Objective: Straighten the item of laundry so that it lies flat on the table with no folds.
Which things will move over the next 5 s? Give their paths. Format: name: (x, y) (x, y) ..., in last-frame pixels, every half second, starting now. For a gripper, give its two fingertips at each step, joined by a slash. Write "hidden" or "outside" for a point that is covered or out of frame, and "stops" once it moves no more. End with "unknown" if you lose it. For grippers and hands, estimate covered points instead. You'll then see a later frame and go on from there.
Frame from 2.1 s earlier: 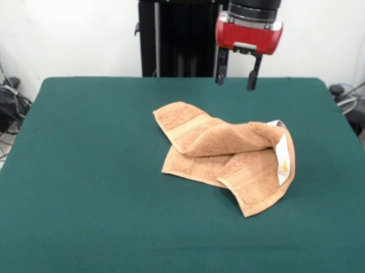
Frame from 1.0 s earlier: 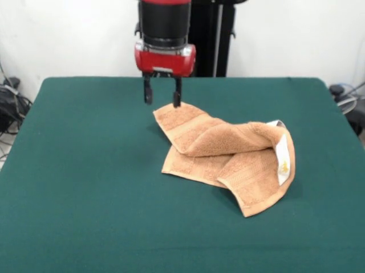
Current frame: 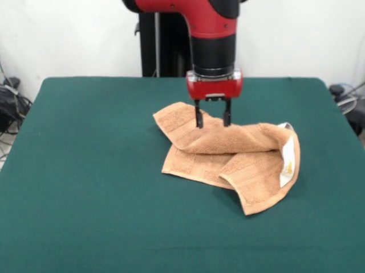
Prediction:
orange towel: (233, 155) (232, 155) (233, 155) (233, 155) (233, 155) (233, 155) (237, 155) (245, 149) (242, 151) (237, 155) (237, 155)
robot gripper: (200, 127)/(227, 126) (207, 130)/(234, 129) (215, 135)/(241, 133) (218, 139)/(243, 137) (224, 143)/(234, 142) (225, 144)/(233, 143) (239, 135)/(246, 134) (249, 118)/(268, 117) (228, 113)/(257, 112) (213, 112)/(243, 113) (219, 114)/(250, 113)

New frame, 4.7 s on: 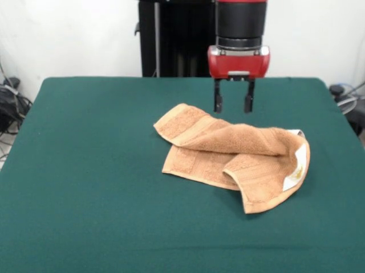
orange towel: (237, 155) (237, 155) (237, 155) (237, 156) (238, 156) (243, 154) (248, 153) (251, 152) (253, 152) (254, 151) (255, 150)
robot gripper: (218, 112)/(248, 112) (220, 114)/(251, 114) (211, 138)/(241, 139) (210, 164)/(238, 164) (215, 173)/(243, 170) (237, 167)/(265, 164) (256, 157)/(283, 153) (265, 154)/(291, 150) (269, 153)/(295, 150) (265, 145)/(291, 143) (251, 124)/(277, 122)

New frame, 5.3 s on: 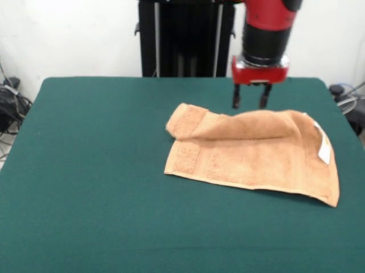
robot gripper: (236, 109)/(262, 108) (219, 105)/(246, 106) (220, 105)/(247, 106) (216, 108)/(244, 109) (208, 126)/(237, 128) (211, 139)/(240, 141) (209, 159)/(238, 161) (206, 174)/(234, 176) (207, 172)/(235, 173) (209, 167)/(236, 168) (210, 164)/(237, 164)

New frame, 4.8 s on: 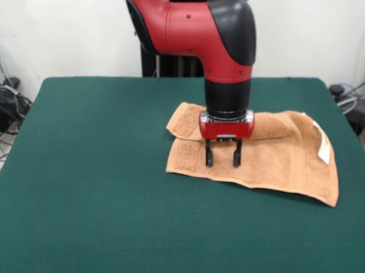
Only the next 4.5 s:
orange towel: (256, 150) (257, 148) (257, 147) (255, 146) (250, 142) (249, 141) (249, 139) (250, 138) (252, 135) (253, 134)
robot gripper: (209, 166)/(237, 167) (210, 160)/(237, 160) (212, 158)/(238, 158) (208, 156)/(234, 155) (197, 143)/(222, 143) (190, 124)/(214, 123) (190, 115)/(214, 114) (195, 110)/(219, 109) (221, 105)/(243, 104) (237, 102)/(258, 100)

